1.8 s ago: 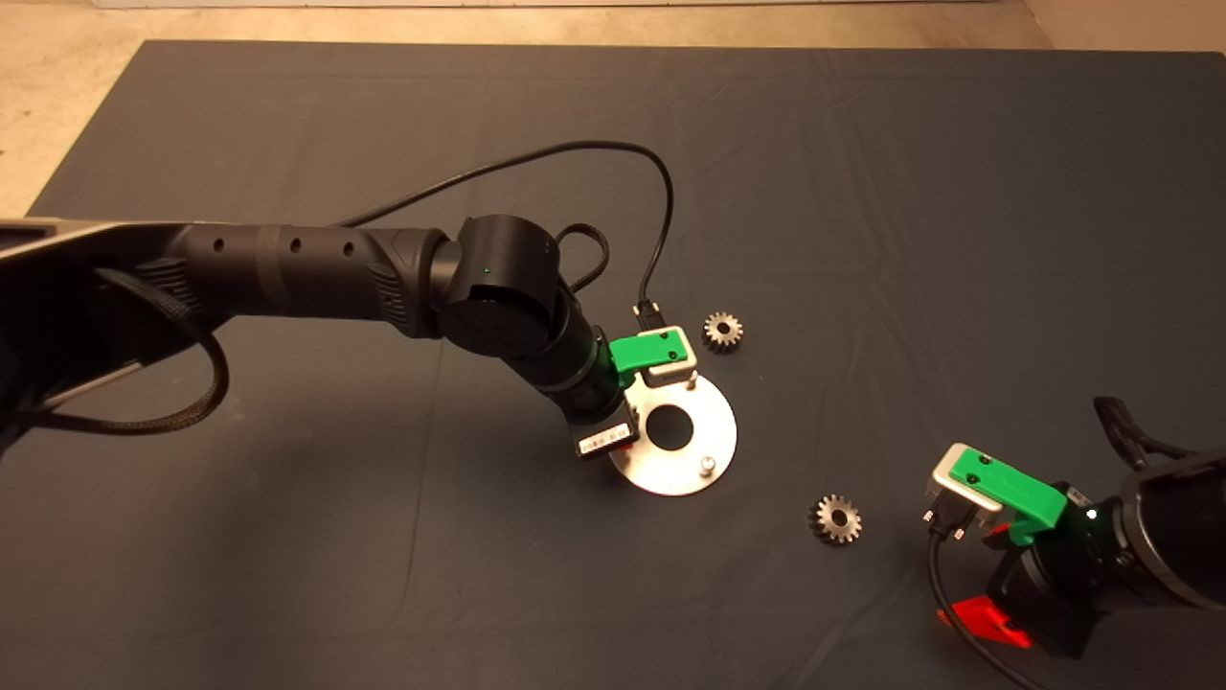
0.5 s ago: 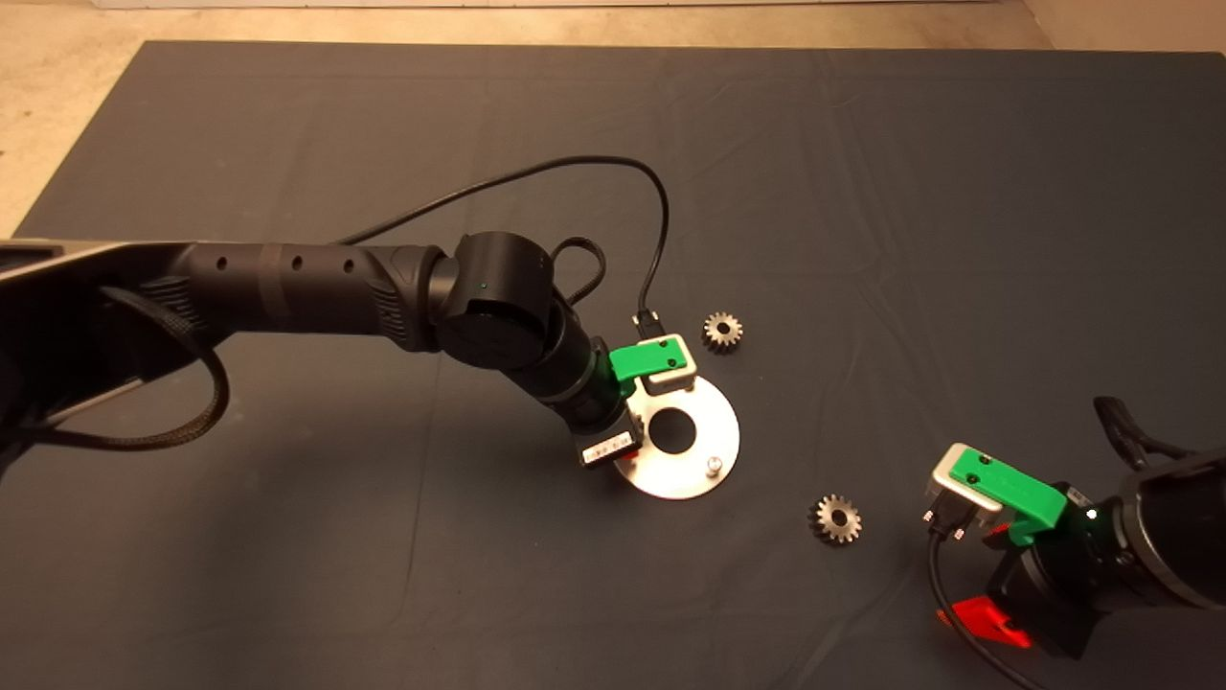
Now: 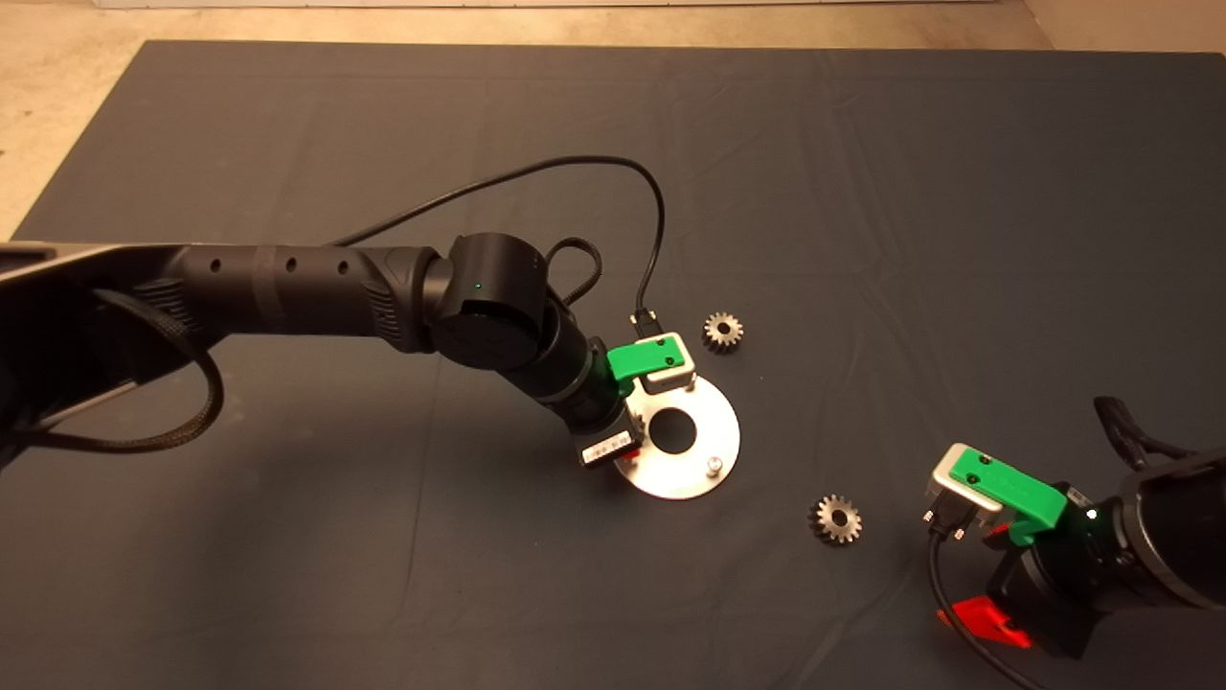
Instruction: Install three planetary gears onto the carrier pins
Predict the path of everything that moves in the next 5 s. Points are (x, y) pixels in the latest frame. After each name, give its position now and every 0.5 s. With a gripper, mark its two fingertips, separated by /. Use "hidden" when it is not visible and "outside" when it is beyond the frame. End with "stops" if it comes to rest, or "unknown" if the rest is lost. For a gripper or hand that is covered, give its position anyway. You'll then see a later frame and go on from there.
robot's left gripper: (623, 422)/(632, 445) (622, 424)/(635, 455) (620, 415)/(635, 452) (520, 411)/(541, 449) (358, 513)/(385, 560) (332, 528)/(368, 570) (353, 526)/(389, 569) stops
robot's right gripper: (950, 614)/(989, 550) (950, 614)/(989, 550) (952, 618)/(991, 554) (983, 664)/(1019, 595) (986, 568)/(1036, 512) (963, 580)/(1007, 521) (932, 642)/(963, 574) (884, 614)/(915, 546) (880, 600)/(907, 530) (857, 551)/(883, 485) (845, 560)/(868, 495)

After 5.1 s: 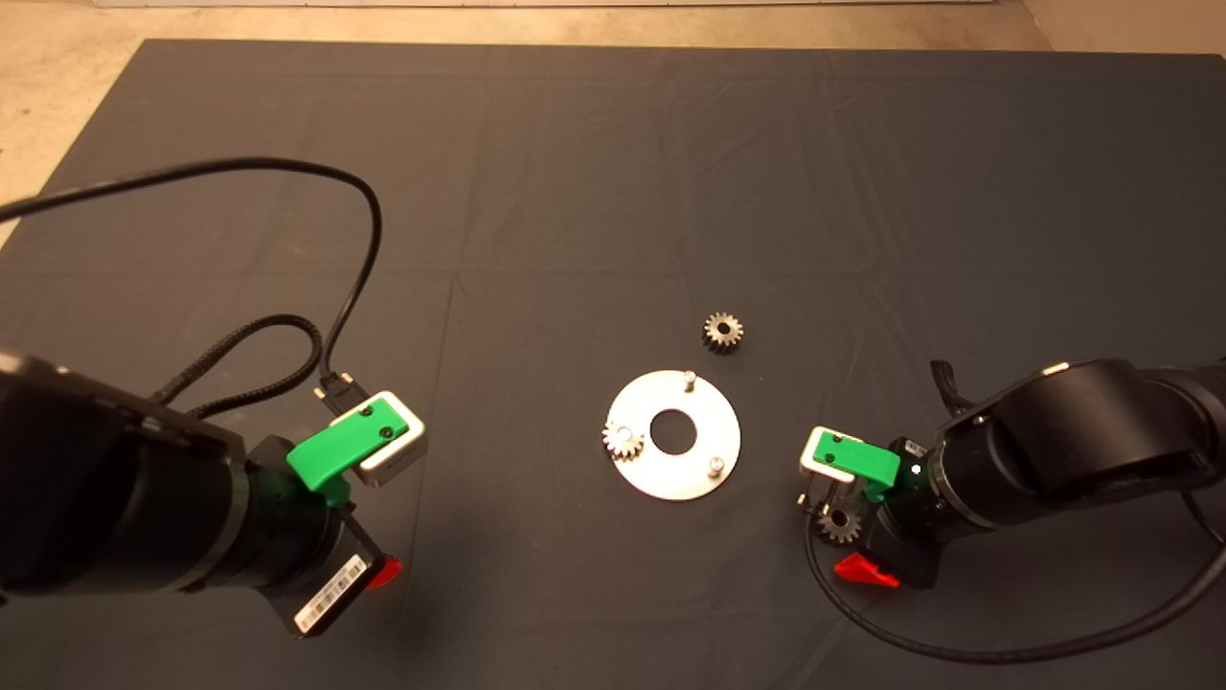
small silver gear: (835, 519) (835, 519) (835, 519) (835, 519) (833, 523) (830, 532) (828, 534) (826, 535) (825, 516) (815, 491) (785, 474)
robot's left gripper: (349, 524)/(385, 565) (355, 527)/(391, 568) (387, 544)/(423, 584) (412, 541)/(449, 577) (428, 543)/(465, 579) (428, 543)/(465, 579) (428, 543)/(465, 578) (428, 542)/(465, 578) (428, 542)/(465, 576) (429, 539)/(468, 572) (444, 542)/(482, 576)
robot's right gripper: (843, 563)/(865, 498) (831, 564)/(851, 503) (830, 558)/(847, 505) (831, 555)/(846, 507) (832, 550)/(844, 512) (829, 559)/(839, 523) (828, 556)/(836, 521) (828, 556)/(835, 524) (827, 535)/(833, 505) (810, 495)/(819, 466) (785, 494)/(796, 464)

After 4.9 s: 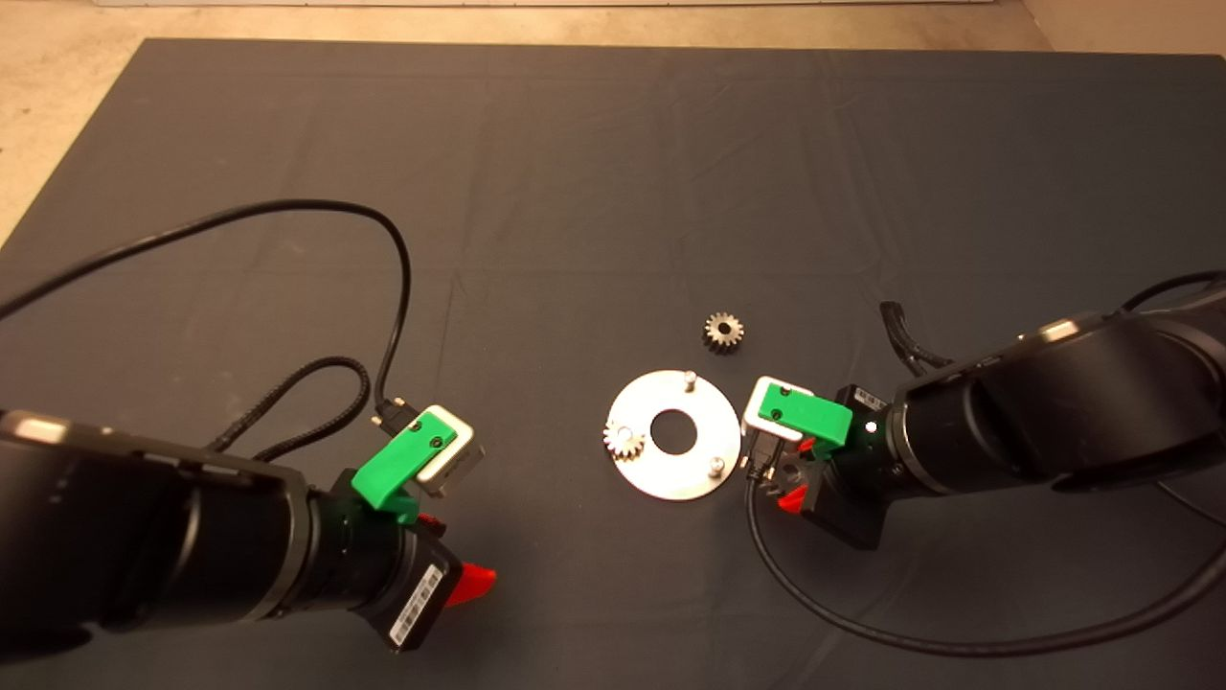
small silver gear: (787, 473) (767, 480) (730, 459) (725, 450) (713, 451) stops
robot's right gripper: (787, 494)/(797, 464) (769, 503)/(780, 473) (741, 474)/(755, 448) (724, 466)/(738, 441) (712, 468)/(725, 443) (718, 481)/(730, 455) stops

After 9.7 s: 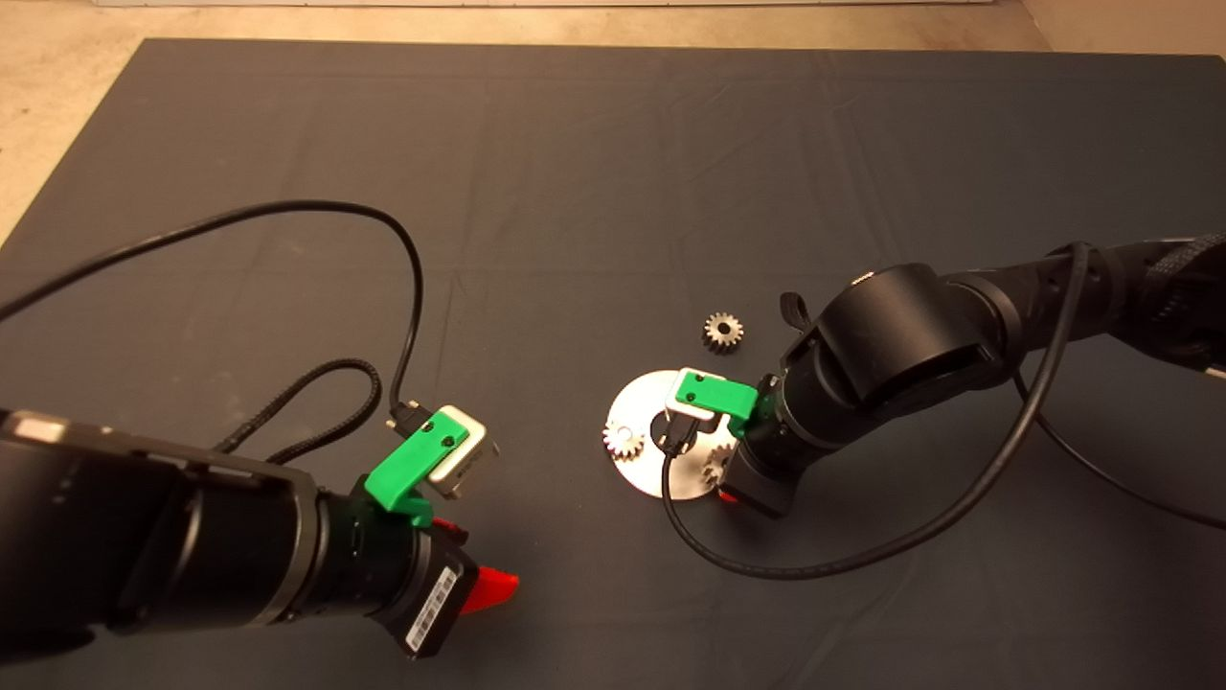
robot's right gripper: (727, 485)/(737, 459) (725, 478)/(736, 452) (724, 474)/(735, 449) (725, 470)/(736, 445) (724, 469)/(735, 445) (724, 470)/(735, 444) (723, 471)/(736, 443) (722, 477)/(737, 441) (722, 465)/(742, 421) (751, 368)/(777, 328) (730, 356)/(759, 327)

